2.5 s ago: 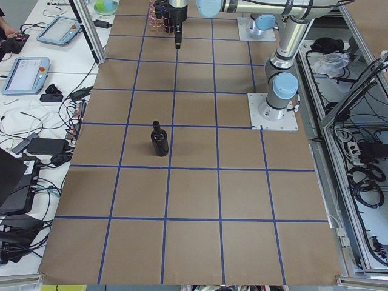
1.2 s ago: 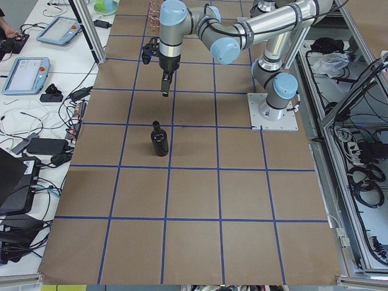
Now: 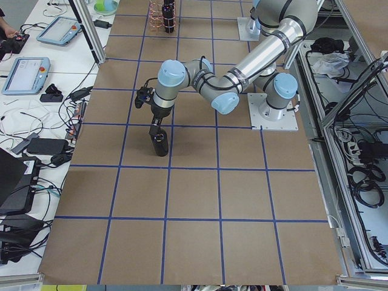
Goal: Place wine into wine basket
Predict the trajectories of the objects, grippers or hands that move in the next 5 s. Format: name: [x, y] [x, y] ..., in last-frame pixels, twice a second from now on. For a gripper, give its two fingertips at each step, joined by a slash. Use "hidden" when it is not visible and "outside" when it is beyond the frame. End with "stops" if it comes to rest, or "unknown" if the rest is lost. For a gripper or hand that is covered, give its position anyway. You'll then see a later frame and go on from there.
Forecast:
dark wine bottle: [159, 141] [159, 141] [160, 140] [163, 136] [166, 131] [172, 119] [186, 88] [197, 72] [203, 65] stops
robot's left gripper: [153, 134]/[159, 118] [152, 134]/[157, 118] [152, 133]/[157, 120] [154, 131]/[156, 124] [158, 128]/[160, 122] [165, 107]/[166, 101] [181, 76]/[181, 70] [196, 56]/[194, 52] [201, 51]/[199, 48] stops

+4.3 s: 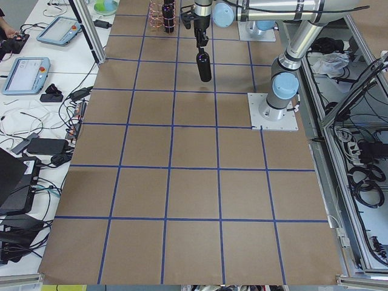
dark wine bottle: [204, 65] [204, 66] [205, 66] [207, 67] [208, 68] [208, 68] [209, 69] [210, 69] stops
robot's left gripper: [201, 51]/[199, 48] [201, 53]/[199, 50] [203, 52]/[201, 49] [204, 53]/[202, 50] [205, 54]/[203, 51] [205, 55]/[203, 52] [205, 55]/[203, 52] [206, 56]/[202, 50] [203, 55]/[199, 48] [190, 56]/[186, 45] [186, 62]/[185, 49]

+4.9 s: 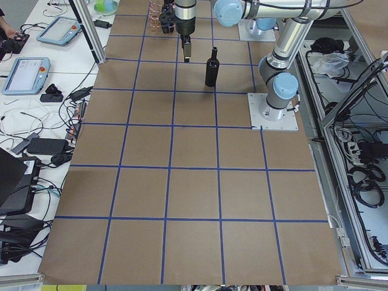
dark wine bottle: [212, 69] [212, 69] [212, 69] [212, 69] [212, 69] [212, 69] [212, 69] [212, 69] [212, 69] [212, 69] [206, 59]
robot's left gripper: [187, 62]/[184, 49] [187, 73]/[188, 58] [191, 78]/[193, 62] [192, 85]/[195, 68] stops
robot's right gripper: outside outside [200, 16]/[199, 5] [206, 35]/[205, 25] [213, 47]/[211, 36] [215, 52]/[213, 41] [215, 58]/[214, 47] [215, 58]/[213, 49] [214, 57]/[214, 52] [214, 56]/[214, 52] [208, 46]/[208, 42]

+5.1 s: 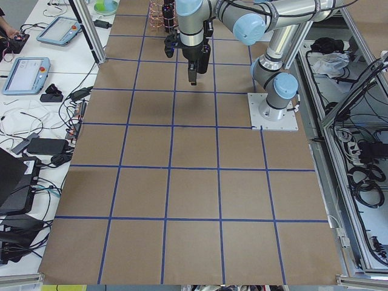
robot's left gripper: [194, 84]/[196, 68] [190, 66]/[191, 52] [182, 54]/[182, 41] [179, 47]/[180, 35] [179, 48]/[181, 35] [180, 48]/[182, 36] [182, 48]/[183, 36] stops
robot's right gripper: [206, 40]/[205, 36] [194, 10]/[193, 7] outside outside outside outside outside outside outside outside outside

